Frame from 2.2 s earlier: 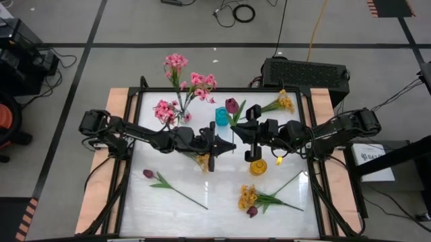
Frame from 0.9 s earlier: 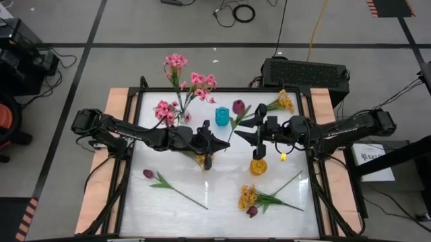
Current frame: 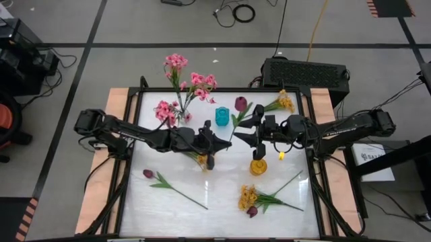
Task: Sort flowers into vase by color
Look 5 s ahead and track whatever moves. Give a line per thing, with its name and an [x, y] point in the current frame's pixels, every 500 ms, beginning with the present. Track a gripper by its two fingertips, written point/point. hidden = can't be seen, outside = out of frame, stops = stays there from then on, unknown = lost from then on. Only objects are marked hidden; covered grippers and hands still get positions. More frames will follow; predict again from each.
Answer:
dark purple tulip: [238, 119] [239, 120] [238, 119] [237, 119] [237, 105] [228, 96] [219, 91] [219, 92] [218, 96] stops
robot's left gripper: [231, 144]/[231, 144] [232, 144]/[232, 145] [232, 143]/[232, 145] [233, 143]/[233, 144] [221, 142]/[222, 151] [208, 156]/[207, 167] [207, 158]/[205, 170] [207, 158]/[205, 170] [207, 158]/[205, 170] [205, 163]/[202, 174] [176, 181]/[174, 191]
robot's right gripper: [233, 132]/[234, 124] [234, 127]/[234, 126] [234, 128]/[234, 127] [233, 127]/[233, 127] [233, 117]/[234, 116] [224, 100]/[224, 100] [220, 99]/[220, 99] [220, 97]/[221, 96] [221, 103]/[224, 96] [240, 111]/[243, 101] [245, 131]/[246, 121]

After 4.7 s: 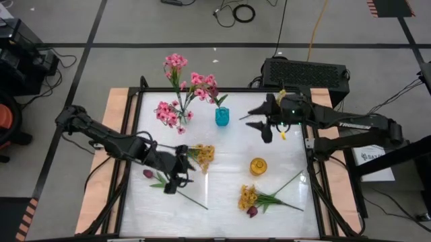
dark purple tulip: [168, 186] [168, 186] [172, 185] [176, 184] [179, 184] [194, 167] [199, 151] [197, 150] [196, 150] [197, 150] [199, 152]
robot's left gripper: [195, 171]/[192, 182] [172, 182]/[170, 192] [169, 184]/[168, 191] [167, 186]/[167, 186] [180, 181]/[180, 182] [200, 165]/[200, 166] [198, 149]/[198, 150] [194, 150]/[194, 150] [194, 149]/[194, 150] [195, 147]/[195, 149] [198, 142]/[198, 155]
robot's right gripper: [246, 124]/[247, 114] [245, 131]/[246, 122] [245, 131]/[246, 122] [244, 130]/[245, 120] [243, 130]/[244, 120] [244, 145]/[241, 133] [239, 150]/[240, 137] [218, 151]/[218, 141] [216, 144]/[216, 140] [217, 143]/[217, 143] [224, 147]/[224, 147]

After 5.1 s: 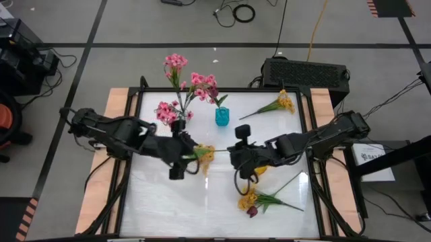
dark purple tulip: [200, 153] [216, 134] [229, 121] [214, 133] [210, 140] [209, 141] [206, 136] [210, 139] [213, 141] [227, 118] [240, 95]
robot's left gripper: [198, 145]/[198, 158] [188, 150]/[188, 165] [207, 153]/[211, 167] [229, 134]/[232, 148] [233, 143]/[234, 149] [232, 144]/[232, 144] [216, 139]/[216, 139] [218, 153]/[218, 154] [217, 153]/[217, 153] [211, 147]/[211, 155] [201, 157]/[201, 167]
robot's right gripper: [228, 148]/[228, 148] [249, 142]/[249, 142] [256, 131]/[256, 131] [237, 139]/[237, 139] [230, 141]/[230, 141] [228, 142]/[228, 140] [232, 142]/[232, 132] [213, 152]/[213, 141] [214, 149]/[214, 147] [217, 144]/[217, 144] [236, 102]/[236, 102]

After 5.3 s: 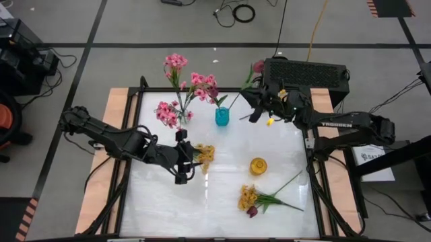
dark purple tulip: [248, 81] [241, 80] [236, 82] [235, 85] [234, 89] [234, 93] stops
dark purple tulip: [270, 198] [270, 198] [270, 198] [270, 198] [270, 198] [270, 198] [271, 199] [272, 200] [272, 199] [267, 192] [260, 179]
yellow flower bunch: [263, 199] [263, 199] [263, 199] [263, 199] [263, 199] [263, 199] [263, 199] [263, 199] [260, 196] [255, 189] [249, 179]
robot's right gripper: [240, 91]/[240, 91] [233, 88]/[234, 88] [230, 90]/[231, 90] [227, 95]/[229, 93] [240, 101]/[245, 94] [255, 136]/[256, 127] [271, 176]/[269, 166] [282, 188]/[281, 181] [281, 194]/[279, 187] [279, 191]/[279, 191] [270, 175]/[270, 175]

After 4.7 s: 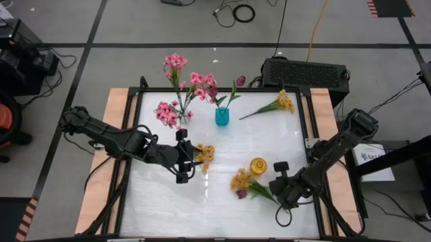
dark purple tulip: [265, 190] [257, 171] [248, 156] [238, 147] [227, 149] [239, 141] [251, 133] [251, 132] [252, 131] [258, 138] [260, 140]
yellow flower bunch: [253, 186] [246, 175] [241, 166] [238, 160] [218, 162] stops
robot's left gripper: [203, 151]/[203, 162] [203, 150]/[204, 161] [206, 150]/[207, 161] [209, 152]/[209, 162] [209, 153]/[209, 164] [214, 149]/[215, 160] [229, 143]/[231, 154] [234, 145]/[236, 155] [234, 149]/[234, 149] [228, 148]/[228, 148] [229, 147]/[229, 147]
robot's right gripper: [276, 186]/[276, 186] [267, 169]/[267, 169] [259, 148]/[259, 148] [250, 142]/[250, 142] [237, 145]/[237, 145] [237, 143]/[237, 143] [242, 138]/[242, 138] [238, 139]/[238, 139] [237, 139]/[237, 139] [236, 145]/[236, 135] [239, 144]/[239, 137]

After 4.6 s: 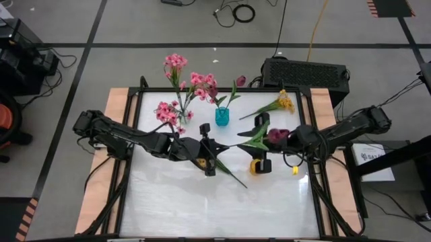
dark purple tulip: [260, 140] [260, 140] [259, 140] [259, 137] [256, 127] [241, 94] [235, 98] [230, 101] [224, 105] stops
robot's left gripper: [228, 147]/[228, 148] [229, 147]/[229, 147] [228, 147]/[228, 147] [228, 143]/[228, 144] [214, 140]/[216, 152] [206, 143]/[208, 157] [205, 146]/[207, 160] [205, 146]/[207, 160] [205, 146]/[207, 160] [205, 146]/[207, 160] [207, 149]/[208, 163]
robot's right gripper: [238, 144]/[238, 134] [239, 144]/[239, 138] [239, 144]/[239, 138] [239, 141]/[239, 140] [240, 130]/[240, 130] [230, 102]/[230, 102] [223, 103]/[223, 103] [220, 107]/[220, 106] [224, 112]/[226, 106] [240, 118]/[243, 109] [261, 120]/[264, 113]

